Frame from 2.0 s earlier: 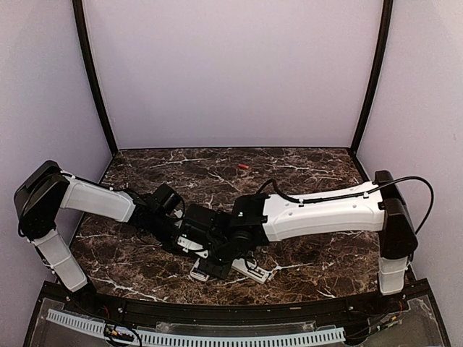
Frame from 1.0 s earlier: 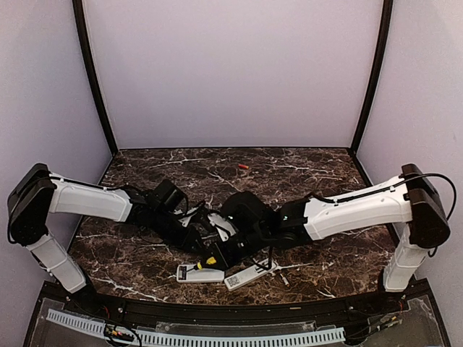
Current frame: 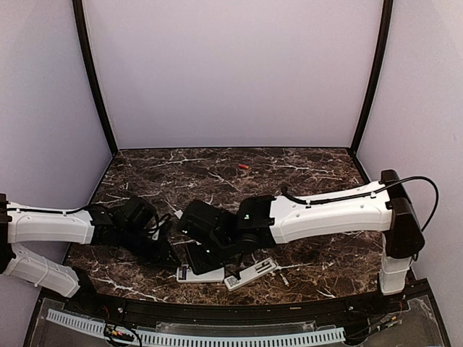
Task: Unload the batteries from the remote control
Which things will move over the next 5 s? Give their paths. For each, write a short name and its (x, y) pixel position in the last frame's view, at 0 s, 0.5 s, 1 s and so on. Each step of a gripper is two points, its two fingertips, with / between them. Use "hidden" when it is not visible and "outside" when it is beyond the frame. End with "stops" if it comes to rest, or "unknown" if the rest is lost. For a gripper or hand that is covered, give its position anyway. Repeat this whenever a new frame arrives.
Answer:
yellow-handled screwdriver: hidden hidden hidden hidden (200, 269) (203, 265) (201, 252) (200, 245) hidden hidden hidden
robot's left gripper: (175, 266)/(181, 265) (175, 270)/(178, 270) (177, 270)/(179, 270) (179, 271)/(179, 271) (179, 271)/(180, 271) (181, 271)/(182, 271) (182, 273)/(183, 273) stops
robot's right gripper: (193, 265)/(197, 264) (188, 268)/(193, 267) (187, 266)/(192, 265) (189, 267)/(193, 266) (197, 269)/(201, 269) (200, 270)/(204, 270) (200, 253)/(203, 253) (197, 256)/(202, 256) (199, 266)/(203, 265) (195, 265)/(199, 264) (199, 268)/(203, 268)

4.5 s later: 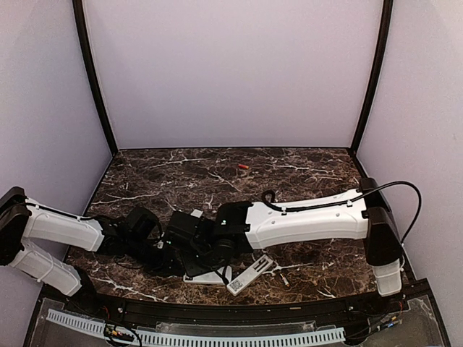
wide white remote control: (207, 274) (208, 273) (210, 273) (211, 272) (211, 271) (211, 271) (211, 271) (210, 271) (202, 246) (195, 223) (193, 213)
yellow-handled screwdriver: hidden hidden hidden (203, 256) (229, 247) (263, 238) (278, 236) (279, 236) (271, 237) (266, 237) hidden
robot's left gripper: (184, 273)/(184, 273) (184, 274)/(185, 274) (184, 274)/(185, 274) (186, 275)/(187, 275) (173, 257)/(178, 256) (191, 241)/(206, 246) (212, 260)/(224, 277) (216, 258)/(227, 279) (213, 254)/(225, 266) (199, 197)/(214, 199) (190, 197)/(204, 196)
robot's right gripper: (195, 265)/(199, 264) (199, 268)/(203, 268) (206, 268)/(209, 269) (197, 255)/(200, 255) (218, 245)/(221, 246) (261, 239)/(264, 239) (276, 235)/(280, 236) (276, 235)/(280, 236) (276, 232)/(280, 232) (234, 242)/(238, 240) (201, 243)/(206, 241)

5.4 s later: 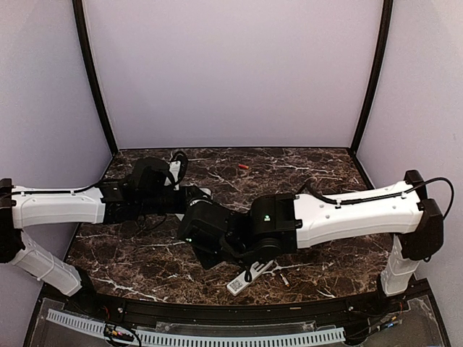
wide white remote control: (194, 210) (201, 213) (203, 214) (206, 216) (215, 226) (220, 236) (222, 246) (222, 254) hidden hidden hidden
robot's left gripper: (195, 199)/(209, 198) (205, 202)/(219, 203) (208, 205)/(222, 208) (210, 205)/(224, 209) (215, 208)/(229, 213) (220, 232)/(234, 237) (223, 241)/(236, 245) (224, 242)/(237, 245) (228, 244)/(241, 247) (226, 245)/(239, 248) (200, 232)/(215, 233)
robot's right gripper: (202, 242)/(207, 240) (204, 242)/(208, 238) (212, 246)/(215, 242) (215, 247)/(218, 243) (216, 250)/(219, 246) (219, 273)/(221, 268) (218, 285)/(219, 280) (217, 286)/(218, 282) (220, 265)/(222, 261) (234, 262)/(237, 258) (238, 271)/(241, 267)

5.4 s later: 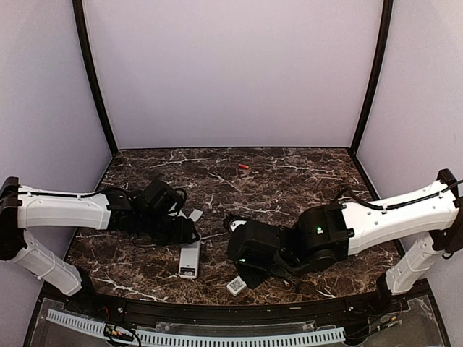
yellow-handled screwdriver: hidden hidden hidden (243, 257) (251, 254) (249, 254) (249, 254) hidden (235, 248) (218, 247) hidden
robot's left gripper: (179, 240)/(199, 237) (164, 264)/(186, 256) (176, 288)/(198, 281) (210, 279)/(232, 275) (191, 263)/(212, 258) (170, 284)/(192, 276) (200, 277)/(221, 270) (208, 258)/(228, 254) (169, 264)/(188, 260) (168, 274)/(182, 272) (172, 270)/(184, 269)
robot's right gripper: (240, 264)/(244, 261) (236, 262)/(241, 260) (237, 262)/(241, 260) (242, 257)/(247, 256) (251, 254)/(256, 253) (248, 254)/(253, 253) (249, 254)/(254, 252) (254, 255)/(258, 254) (233, 247)/(237, 246) (216, 247)/(220, 245) (219, 245)/(223, 244)

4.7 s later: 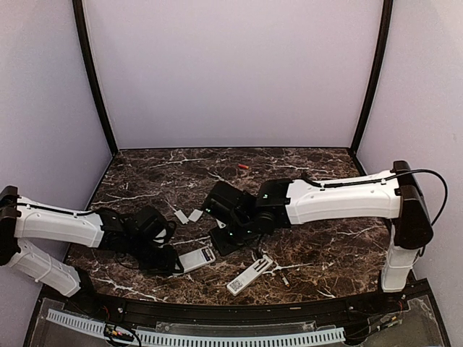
wide white remote control: (193, 260) (195, 260) (195, 260) (195, 260) (197, 259) (196, 257) (194, 256) (193, 255) (197, 257) (200, 259) (203, 262)
yellow-handled screwdriver: hidden hidden hidden hidden (226, 244) (231, 242) (236, 240) (241, 238) (254, 235) (267, 231) (280, 228)
robot's left gripper: (170, 272)/(183, 270) (172, 270)/(183, 269) (172, 270)/(183, 269) (172, 271)/(183, 270) (174, 271)/(184, 270) (172, 268)/(182, 268) (163, 252)/(186, 253) (177, 242)/(196, 254) (184, 240)/(202, 255) (187, 254)/(207, 267) (183, 265)/(210, 275)
robot's right gripper: (218, 245)/(222, 243) (221, 246)/(225, 244) (220, 246)/(224, 245) (219, 247)/(223, 245) (223, 246)/(227, 245) (226, 244)/(229, 243) (230, 236)/(234, 236) (237, 240)/(240, 239) (254, 231)/(258, 230) (269, 227)/(272, 227) (275, 228)/(278, 228)

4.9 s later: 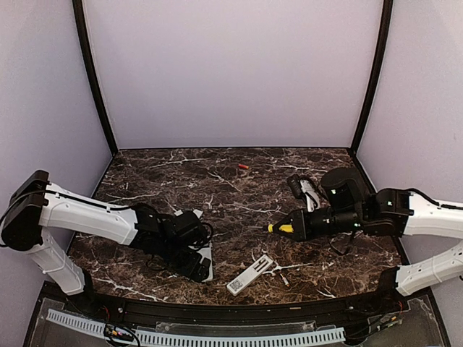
wide white remote control: (203, 262) (203, 262) (204, 263) (212, 259) (223, 256) (229, 262) (230, 264) stops
yellow-handled screwdriver: (279, 228) (283, 228) (288, 226) (283, 232) (276, 239) (266, 247) (267, 249) (269, 251) (271, 250) (276, 249) (280, 248)
robot's left gripper: (182, 265)/(208, 276) (189, 267)/(219, 271) (192, 269)/(211, 273) (181, 247)/(197, 258) (207, 259)/(216, 274) (212, 260)/(218, 278) (213, 261)/(218, 279) stops
robot's right gripper: (274, 228)/(277, 228) (278, 228)/(281, 227) (284, 225)/(287, 225) (284, 225)/(287, 225) (268, 240)/(270, 240) (262, 250)/(265, 249) (266, 251)/(269, 250) (263, 256)/(266, 255) (266, 256)/(268, 257) (270, 249)/(272, 250) (273, 252)/(275, 252)

